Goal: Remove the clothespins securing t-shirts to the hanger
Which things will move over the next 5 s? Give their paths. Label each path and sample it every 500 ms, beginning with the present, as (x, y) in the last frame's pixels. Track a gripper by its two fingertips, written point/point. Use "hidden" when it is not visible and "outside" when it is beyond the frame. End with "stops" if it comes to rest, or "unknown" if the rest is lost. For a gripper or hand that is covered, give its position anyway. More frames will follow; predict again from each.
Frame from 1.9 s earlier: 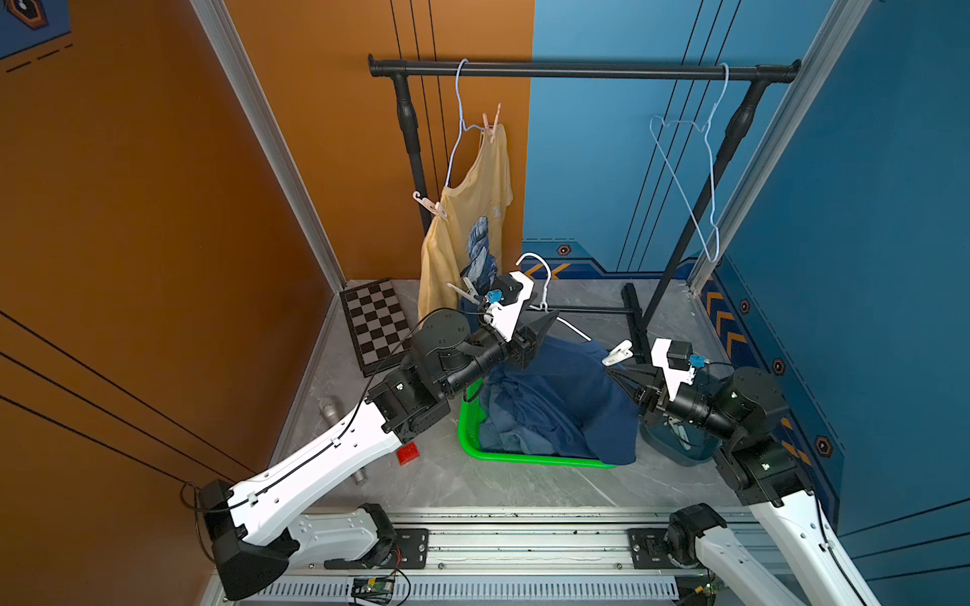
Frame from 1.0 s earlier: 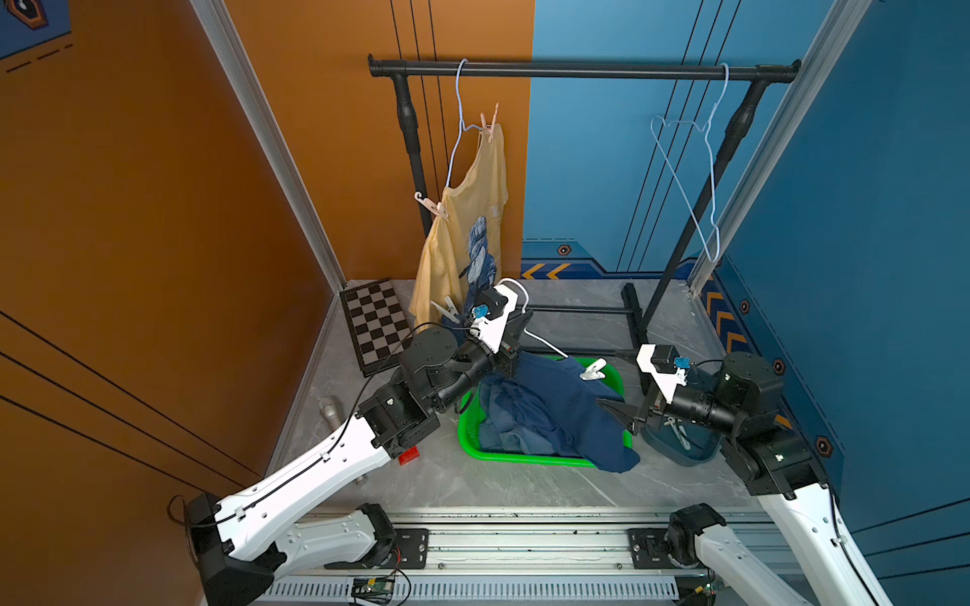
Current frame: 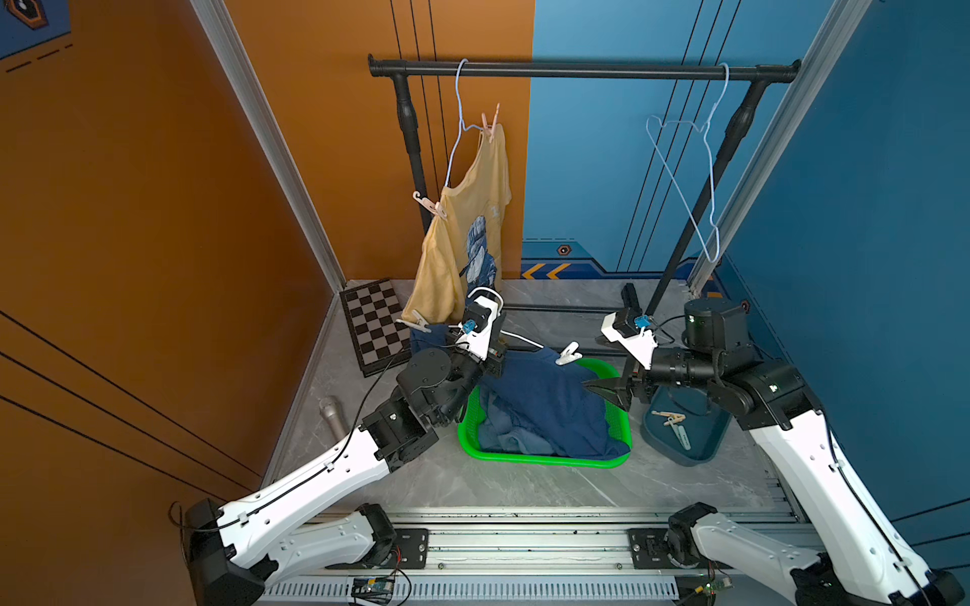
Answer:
white wire hanger: (494, 338) (494, 338) (494, 338) (496, 341) (502, 346) (510, 351) (512, 353) (512, 353) (513, 352) (517, 344) (527, 342)
white clothespin: (568, 353) (568, 353) (568, 356) (601, 358) (649, 390) (669, 423) (671, 432) stops
pale grey clothespin: (414, 323) (414, 323) (415, 321) (417, 325) (424, 327) (433, 326) (436, 326) (437, 326) (437, 326) (443, 323) (449, 318)
robot's left gripper: (502, 312)/(505, 313) (502, 312)/(505, 313) (502, 312)/(505, 313) (504, 315)/(507, 316) (510, 320)/(512, 321) (521, 326)/(524, 328) (525, 328)/(527, 330) (525, 328)/(527, 330) (525, 328)/(527, 330) (527, 319)/(529, 320) (536, 312)/(538, 314)
robot's right gripper: (583, 384)/(597, 342) (561, 369)/(570, 337) (564, 363)/(568, 348) (575, 352)/(579, 341) (642, 382)/(651, 373) (674, 415)/(684, 409) (680, 428)/(690, 422) (674, 437)/(690, 429) (665, 418)/(686, 405) (611, 368)/(636, 346) (561, 355)/(580, 326)

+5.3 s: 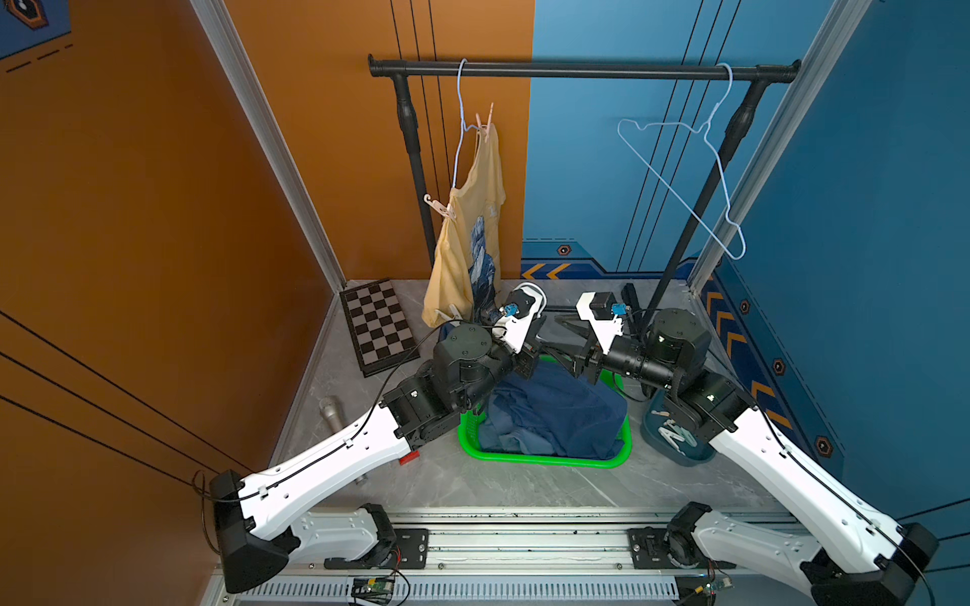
white wire hanger: (533, 341) (534, 340) (535, 340) (535, 339) (536, 340) (549, 344) (567, 360) (570, 391) (566, 398) stops
navy blue t-shirt: (549, 401) (549, 401) (550, 400) (550, 400) (551, 400) (557, 398) (567, 401) (569, 416) stops
pale grey clothespin: (453, 315) (453, 314) (452, 314) (452, 313) (454, 314) (460, 325) (471, 348) (479, 382) (477, 395) stops
robot's left gripper: (542, 316)/(545, 318) (538, 312)/(541, 314) (540, 314)/(543, 316) (542, 316)/(545, 317) (535, 310)/(550, 320) (486, 302)/(518, 322) (454, 329)/(485, 363) (475, 374)/(489, 418) (477, 378)/(485, 414) (478, 391)/(482, 415) (478, 395)/(480, 410)
robot's right gripper: (542, 343)/(556, 319) (532, 339)/(540, 322) (533, 351)/(541, 333) (526, 339)/(532, 328) (526, 333)/(526, 332) (544, 324)/(544, 323) (563, 362)/(563, 360) (566, 391)/(566, 389) stops

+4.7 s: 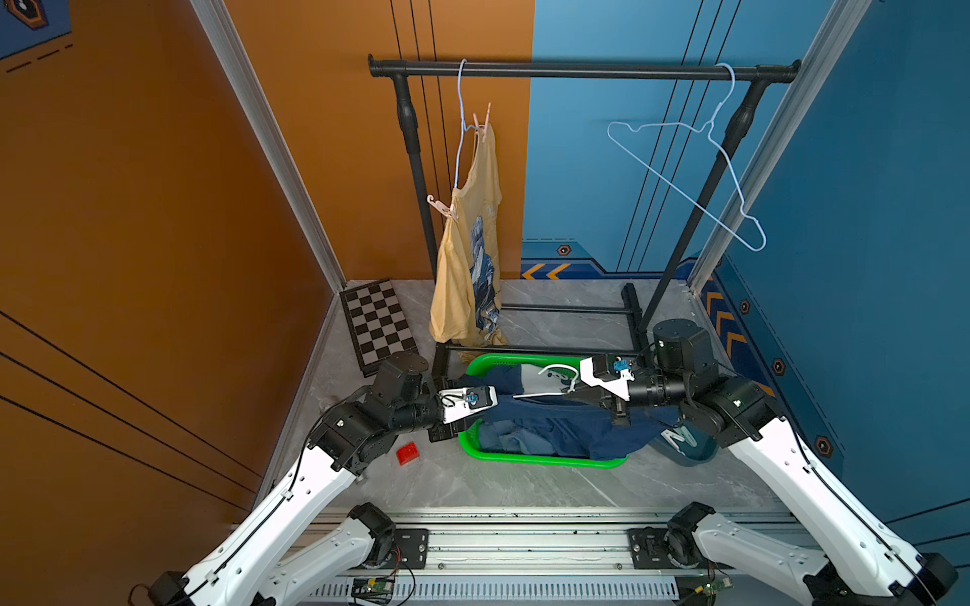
white wire hanger: (562, 397) (562, 396) (564, 393) (566, 385) (562, 380) stops
pale grey clothespin: (476, 395) (476, 395) (477, 392) (483, 382) (493, 376) (501, 373) (508, 374) (514, 369) (519, 361) stops
robot's left gripper: (478, 392)/(482, 414) (478, 396)/(480, 408) (476, 393)/(478, 404) (476, 385)/(479, 396) (488, 375)/(492, 385) (500, 374)/(506, 383) (504, 375)/(511, 383) (511, 370)/(519, 377) (517, 361)/(527, 367) stops
robot's right gripper: (563, 395)/(563, 393) (563, 395)/(563, 393) (565, 391)/(565, 389) (567, 384)/(567, 382) (562, 377)/(562, 376) (556, 370)/(556, 369) (564, 374)/(572, 362) (583, 364)/(597, 341) (550, 385)/(561, 346) (529, 370)/(534, 344) (523, 364)/(525, 348)

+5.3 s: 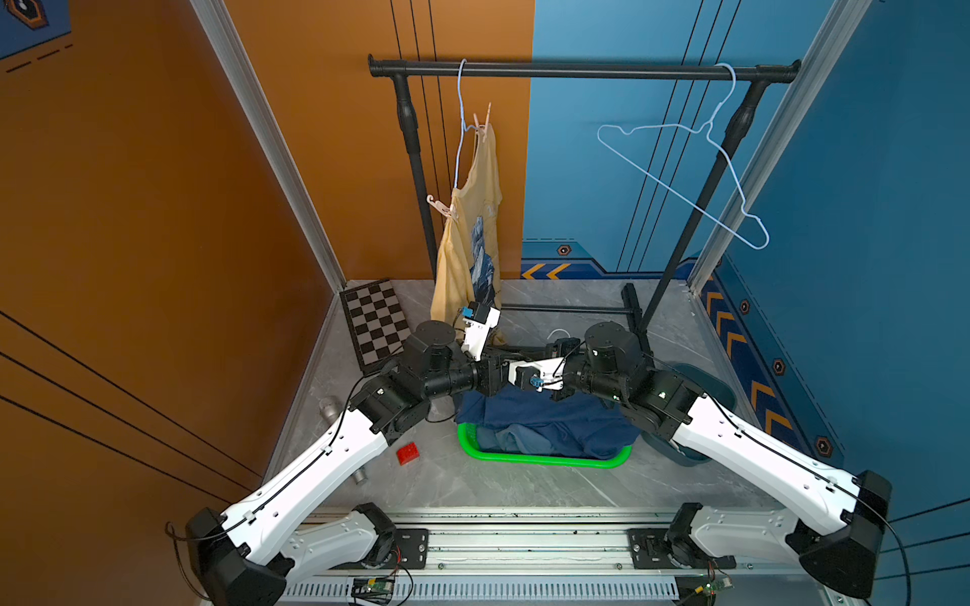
pale grey clothespin: (515, 356) (515, 356) hidden hidden hidden hidden hidden (686, 444) stops
robot's left gripper: (516, 357)/(525, 361) (507, 352)/(528, 360) (495, 335)/(517, 344) (527, 344)/(551, 362) (571, 363)/(594, 387) (613, 372)/(634, 398) (633, 385)/(652, 411) (633, 391)/(652, 416) (623, 379)/(643, 406) (558, 365)/(581, 390) (498, 357)/(524, 375)
robot's right gripper: (522, 360)/(522, 353) (527, 361)/(527, 354) (563, 354)/(564, 348) (627, 354)/(631, 349) (665, 374)/(671, 372) (677, 408)/(682, 406) (679, 424)/(684, 422) (675, 427)/(689, 422) (662, 387)/(683, 376) (617, 367)/(645, 348) (576, 358)/(608, 346)

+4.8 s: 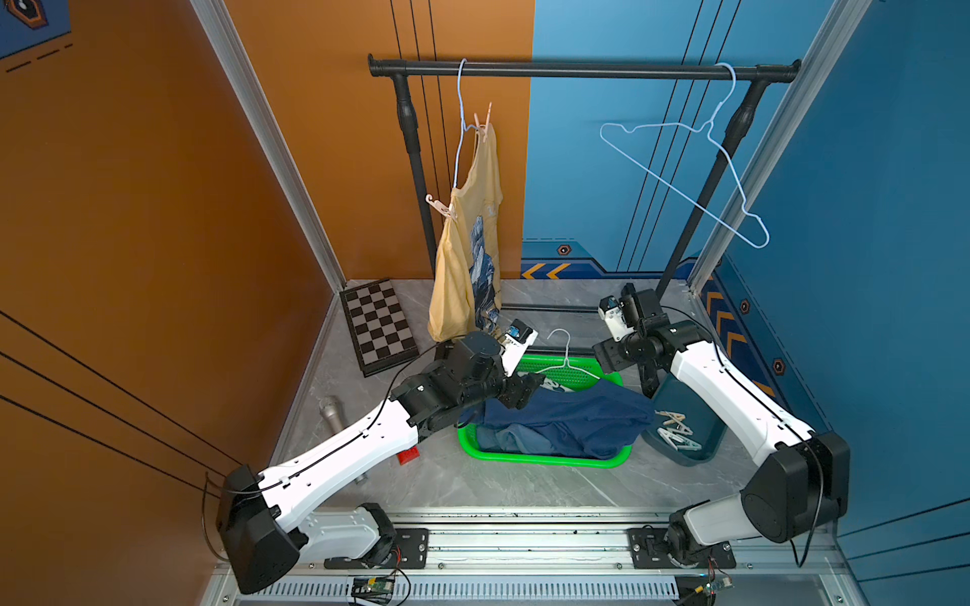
white wire hanger: (565, 377) (565, 376) (565, 375) (562, 371) (560, 371) (560, 375) (562, 377) (571, 372) (580, 367) stops
robot's left gripper: (517, 357)/(543, 378) (485, 363)/(511, 380) (481, 367)/(508, 383) (476, 366)/(503, 382) (472, 366)/(499, 382) (470, 365)/(498, 381) (469, 364)/(496, 380) (457, 355)/(486, 378) (458, 357)/(485, 382) (472, 358)/(483, 369) (455, 350)/(456, 350)
robot's right gripper: (597, 358)/(630, 344) (556, 360)/(587, 355) (543, 355)/(569, 352) (539, 341)/(559, 341) (547, 347)/(558, 344) (558, 366)/(564, 361) (557, 372)/(558, 371) (572, 363)/(573, 362) (586, 359)/(586, 358) (587, 363)/(587, 361) (597, 359)/(597, 357)

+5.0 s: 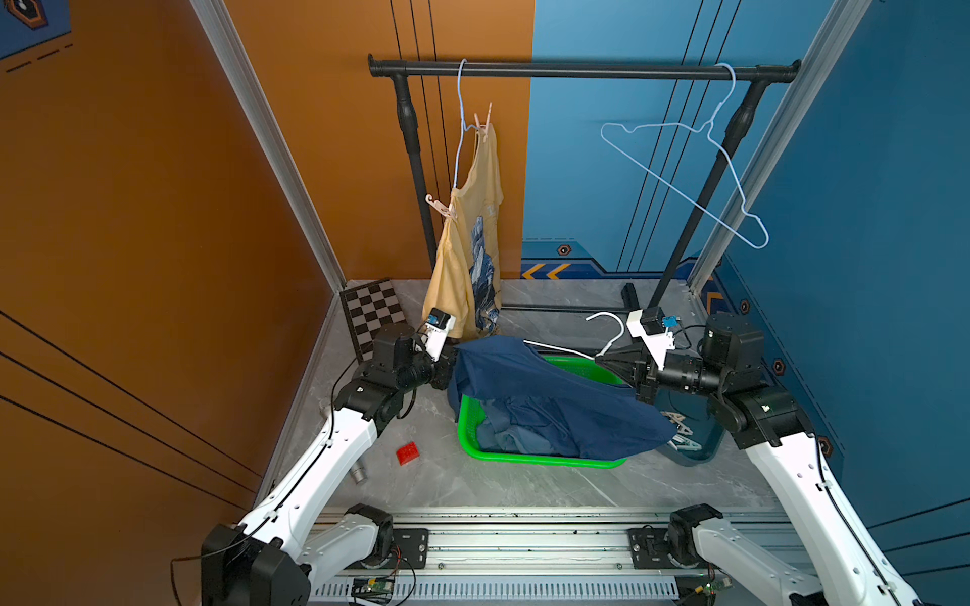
white wire hanger: (585, 367) (574, 355) (574, 327) (573, 299) (580, 278) (618, 280) (617, 297) (617, 315) (618, 345) (621, 382) (620, 389)
navy blue t-shirt: (556, 398) (540, 400) (533, 400) (525, 401) (524, 404) (546, 418) stops
robot's left gripper: (455, 350)/(456, 350) (424, 351)/(425, 351) (444, 347)/(445, 348) (470, 361)/(471, 362) (460, 335)/(461, 335) (538, 377)/(539, 378) (513, 397)/(514, 397) (508, 404)/(519, 411) (486, 368)/(515, 390) (527, 329)/(543, 363) (585, 334)/(589, 359)
robot's right gripper: (597, 359)/(597, 357) (601, 358)/(601, 356) (570, 329)/(571, 328) (555, 294)/(556, 293) (607, 274)/(609, 273) (639, 280)/(640, 279) (637, 296)/(638, 295) (636, 311)/(637, 310) (632, 336)/(634, 335) (627, 363)/(629, 362) (622, 367)/(623, 366)

